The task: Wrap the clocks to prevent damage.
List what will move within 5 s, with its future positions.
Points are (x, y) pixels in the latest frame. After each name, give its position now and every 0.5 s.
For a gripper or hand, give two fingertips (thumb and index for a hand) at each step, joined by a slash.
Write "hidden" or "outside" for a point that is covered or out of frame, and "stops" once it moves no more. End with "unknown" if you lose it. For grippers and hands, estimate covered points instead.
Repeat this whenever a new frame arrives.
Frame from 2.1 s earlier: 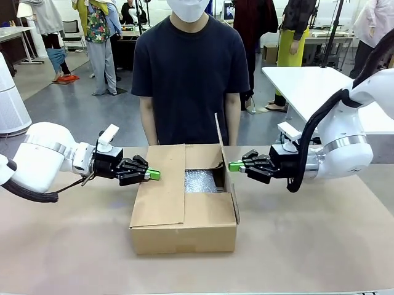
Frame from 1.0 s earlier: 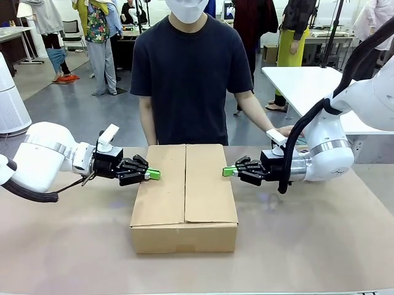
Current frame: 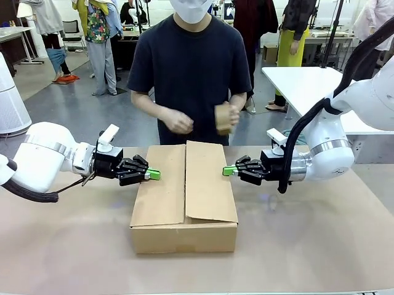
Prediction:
roll of brown packing tape: (224, 119) (209, 127) (195, 136) (186, 141) (185, 141) (180, 143) (182, 143) (182, 144) (182, 143) (183, 137) (184, 132)
hand on the left: (191, 122)/(191, 128) (188, 124)/(187, 130) (185, 126)/(183, 133) (184, 146)/(182, 152) (186, 189)/(184, 196) (183, 220)/(180, 228) (184, 235)/(181, 244) (186, 237)/(182, 252) (202, 220)/(190, 238) stops
hand on the right: (226, 104)/(230, 115) (209, 110)/(215, 121) (192, 116)/(201, 126) (182, 121)/(193, 130) (181, 123)/(193, 130) (179, 125)/(188, 133) (182, 128)/(191, 137) (183, 129)/(191, 138) (181, 125)/(190, 134) (180, 119)/(190, 126) (182, 117)/(191, 124)

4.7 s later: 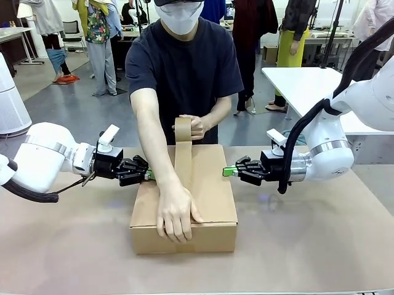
roll of brown packing tape: (183, 134) (185, 131) (185, 145) (186, 141) (187, 136) (265, 142) (304, 160) stops
hand on the left: (202, 222)/(190, 239) (202, 221)/(190, 239) (204, 219)/(189, 248) (198, 181)/(191, 201) (191, 143)/(193, 154) (188, 144)/(193, 153) (178, 136)/(177, 141) outside outside (158, 140)/(154, 146) (155, 139)/(147, 151)
hand on the right: (179, 117)/(190, 124) (183, 117)/(192, 125) (184, 135)/(192, 140) (185, 132)/(193, 138) (185, 129)/(193, 136) (259, 140)/(271, 137) (291, 145)/(304, 143) outside outside (201, 129)/(204, 135) (208, 133)/(215, 145)
robot's left gripper: (160, 176)/(160, 176) (160, 176)/(160, 176) (160, 176)/(160, 176) (160, 177)/(160, 176) (160, 177)/(160, 176) (160, 177)/(160, 176) (160, 176)/(160, 176) (160, 176)/(160, 176) (138, 150)/(138, 150) (95, 125)/(95, 125) (100, 131)/(100, 131)
robot's right gripper: (223, 172)/(223, 172) (223, 172)/(223, 172) (223, 172)/(223, 172) (223, 172)/(223, 172) (223, 172)/(223, 172) (223, 172)/(223, 172) (223, 172)/(223, 172) (223, 172)/(224, 172) (242, 144)/(242, 144) (268, 121)/(268, 121) (267, 124)/(267, 124)

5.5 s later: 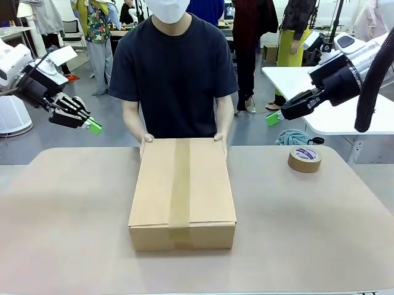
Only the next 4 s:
brown cardboard box: (182, 194) (187, 157) (250, 120) (288, 102) (309, 96) (331, 90) (336, 94) (339, 96) (340, 96)
hand on the left: (152, 138)/(141, 157) (164, 112)/(154, 127) (209, 95)/(212, 105) (245, 88)/(254, 96) (276, 87)/(285, 95) (306, 87)/(316, 95) (322, 90)/(331, 97) (325, 93)/(335, 102) (323, 95)/(333, 105)
hand on the right: (215, 138)/(226, 155) (220, 115)/(229, 128) outside outside outside outside (307, 79)/(305, 88) stops
robot's left gripper: (100, 131)/(100, 131) (91, 134)/(100, 124) (92, 135)/(101, 124) (87, 133)/(99, 120) (86, 133)/(99, 120) (69, 118)/(82, 107) (37, 112)/(55, 102) stops
robot's right gripper: (267, 123)/(267, 123) (272, 117)/(270, 123) (272, 117)/(271, 124) (274, 117)/(273, 125) (275, 116)/(273, 124) (300, 94)/(296, 102) (320, 106)/(317, 112) stops

